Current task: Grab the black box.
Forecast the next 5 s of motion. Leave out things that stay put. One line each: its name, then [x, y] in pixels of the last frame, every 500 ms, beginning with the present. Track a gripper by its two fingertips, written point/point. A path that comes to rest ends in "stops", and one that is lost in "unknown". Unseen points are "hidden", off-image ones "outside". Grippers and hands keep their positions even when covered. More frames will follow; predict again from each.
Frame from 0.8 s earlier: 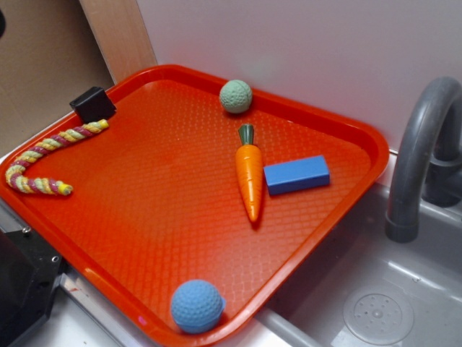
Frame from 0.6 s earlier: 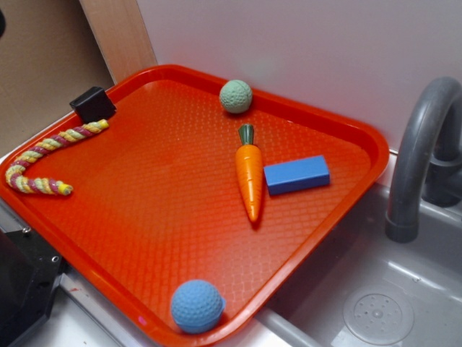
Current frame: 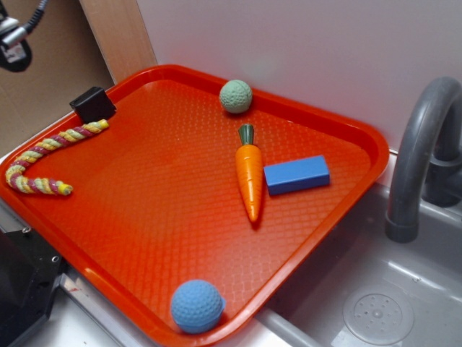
robot's right gripper: outside/[20, 64] [14, 58]/[44, 73] [28, 62]/[58, 77] [40, 59]/[68, 72] [58, 71]/[86, 81] [97, 74]/[125, 86] [123, 84]/[150, 96] [123, 90]/[151, 103] [112, 78]/[140, 91] [85, 77]/[113, 90] [75, 83]/[102, 97]

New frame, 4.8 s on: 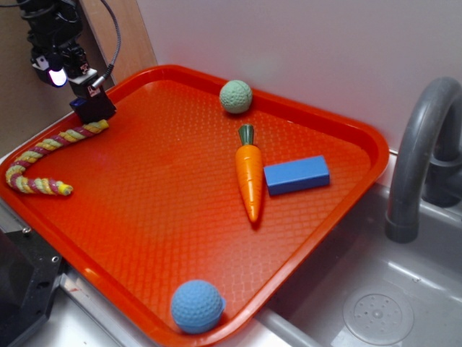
black box: [93, 106] [93, 106] [93, 106] [93, 105] [92, 105] [91, 105] [90, 106] [96, 106] [103, 106] [103, 102] [89, 77]
robot's right gripper: [77, 81]/[104, 95] [75, 85]/[102, 99] [82, 94]/[100, 104] [90, 97]/[101, 102] [92, 97]/[103, 103] [89, 97]/[113, 111] [87, 101]/[113, 116] [95, 99]/[123, 112] [111, 105]/[139, 116] [113, 107]/[139, 118] [97, 75]/[124, 86]

